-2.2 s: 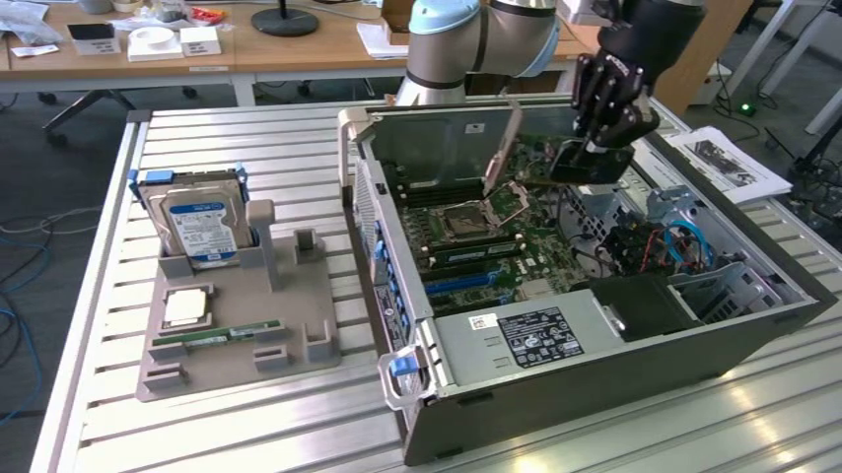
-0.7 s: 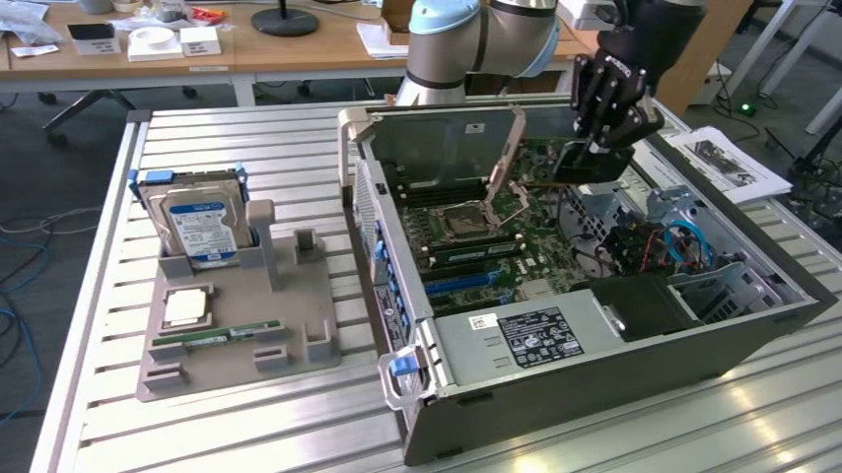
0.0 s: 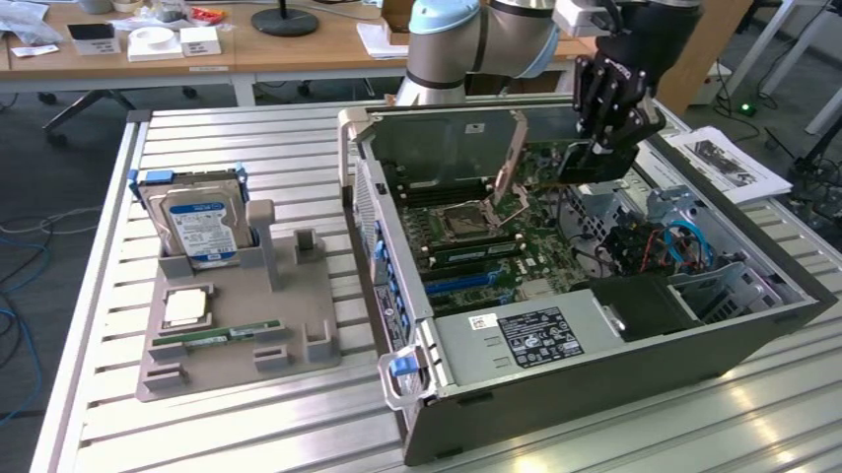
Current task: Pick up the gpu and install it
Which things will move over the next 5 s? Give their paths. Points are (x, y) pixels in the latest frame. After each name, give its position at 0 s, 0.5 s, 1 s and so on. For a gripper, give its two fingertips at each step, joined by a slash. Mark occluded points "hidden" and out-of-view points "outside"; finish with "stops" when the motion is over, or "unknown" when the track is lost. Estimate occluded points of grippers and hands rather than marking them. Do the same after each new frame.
graphics card with metal bracket: (568, 162) (568, 162) (566, 162) (558, 163) (551, 164) (545, 165) (539, 167) (532, 168) (525, 169) (521, 170) (518, 171)
gripper: (580, 157)/(587, 166) (580, 157)/(586, 167) (579, 157)/(586, 167) (574, 158)/(580, 167) (565, 159)/(571, 169) (559, 160)/(565, 170) (552, 161)/(558, 170) (545, 162)/(551, 171) (539, 162)/(544, 172) (533, 163)/(539, 173) (530, 163)/(536, 173)

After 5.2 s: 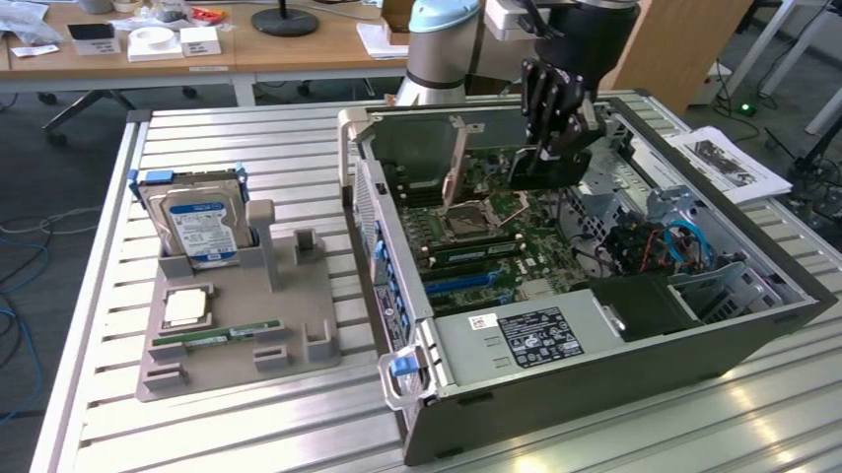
graphics card with metal bracket: (517, 171) (516, 174) (515, 178) (513, 183) (510, 188) (508, 191) (506, 195) (503, 198) (501, 202) (499, 205) (498, 209)
gripper: (530, 163)/(536, 173) (529, 166)/(535, 176) (527, 171)/(532, 181) (525, 176)/(530, 186) (522, 181)/(528, 191) (520, 186)/(526, 196) (518, 190)/(523, 200) (515, 194)/(520, 204) (513, 197)/(518, 207) (512, 200)/(517, 210) (511, 203)/(516, 213)

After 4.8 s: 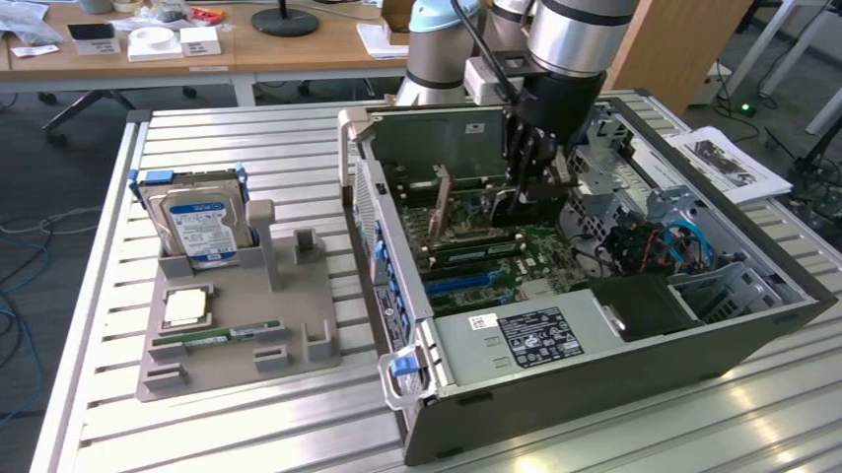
graphics card with metal bracket: (499, 208) (497, 211) (496, 214) (495, 218) (492, 222) (489, 226) (488, 230) (486, 233) stops
gripper: (511, 202)/(517, 212) (510, 205)/(515, 216) (509, 209)/(514, 219) (508, 212)/(513, 222) (506, 216)/(511, 226) (503, 220)/(508, 230) (501, 224)/(506, 234) (499, 228)/(504, 238) stops

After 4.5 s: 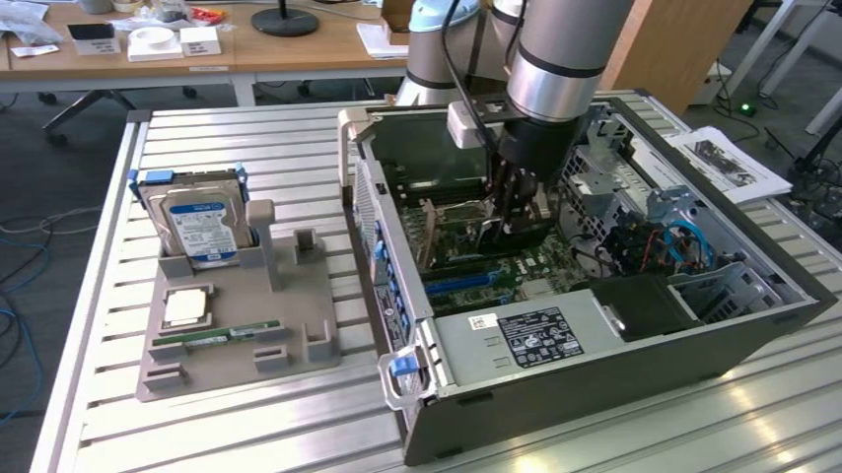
graphics card with metal bracket: (484, 235) (483, 238) (481, 242) (479, 245) (479, 246) (478, 248) (477, 249) (475, 251) stops
gripper: (497, 230)/(502, 241) (496, 233)/(501, 244) (494, 237)/(498, 248) (492, 240)/(497, 250) (492, 241)/(497, 251) (491, 243)/(495, 253) (489, 243)/(493, 254) (486, 246)/(491, 256) stops

